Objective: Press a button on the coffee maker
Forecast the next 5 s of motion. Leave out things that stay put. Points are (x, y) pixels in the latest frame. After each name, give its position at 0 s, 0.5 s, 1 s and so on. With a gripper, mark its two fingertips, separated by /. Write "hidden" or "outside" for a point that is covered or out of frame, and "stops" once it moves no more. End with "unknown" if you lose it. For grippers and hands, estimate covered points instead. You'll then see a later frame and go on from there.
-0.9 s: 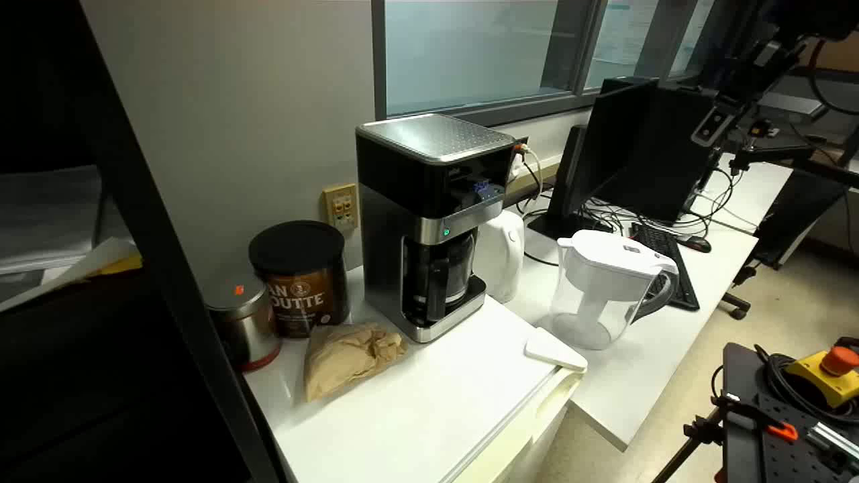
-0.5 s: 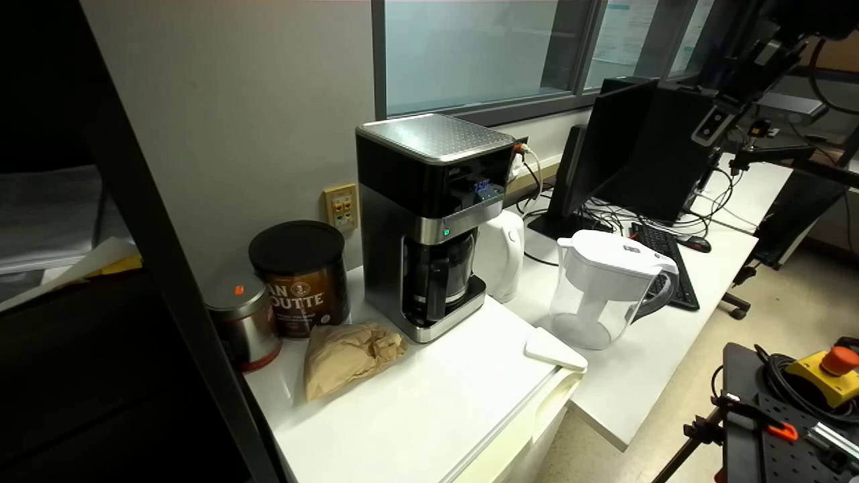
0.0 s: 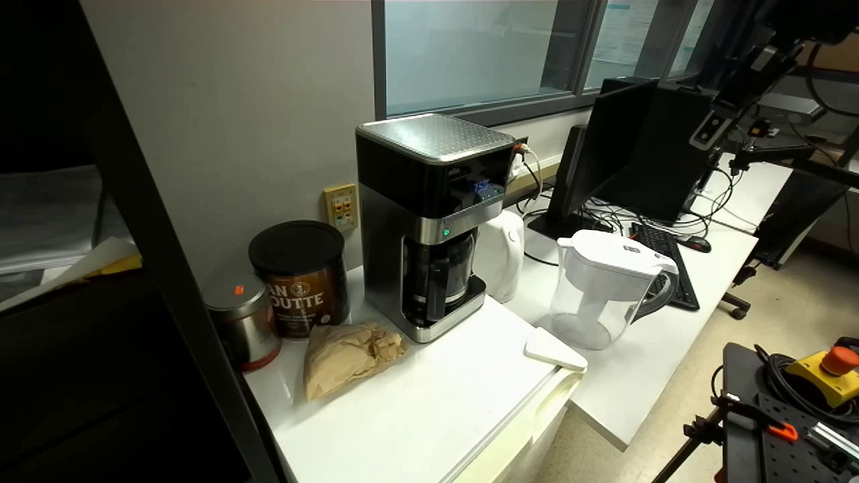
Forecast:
gripper: (718, 130)/(696, 145) (696, 154)/(673, 180) (657, 191)/(647, 210) (618, 208)/(618, 208) (580, 204)/(580, 204) (549, 203)/(549, 204) (526, 205)/(525, 206) (511, 207)/(511, 207) (504, 205)/(504, 206) stops

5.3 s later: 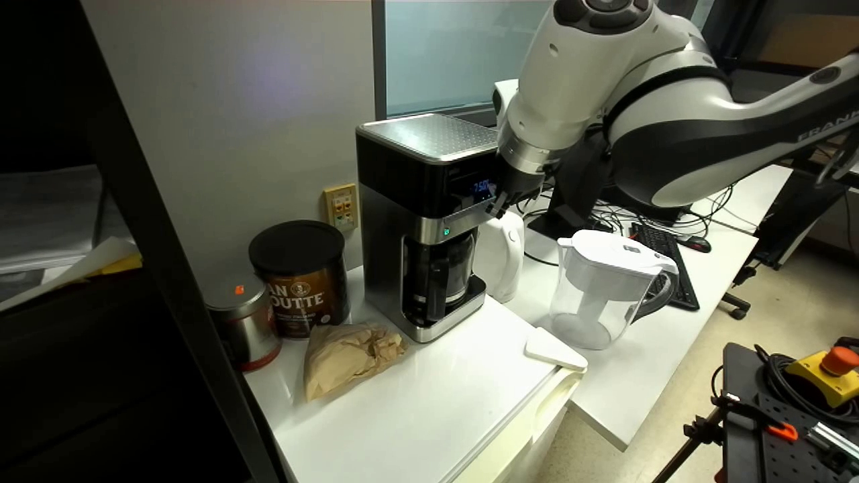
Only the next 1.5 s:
gripper: (497, 212)/(497, 212) (500, 216)/(499, 216) (535, 222)/(535, 222) (557, 216)/(556, 217)

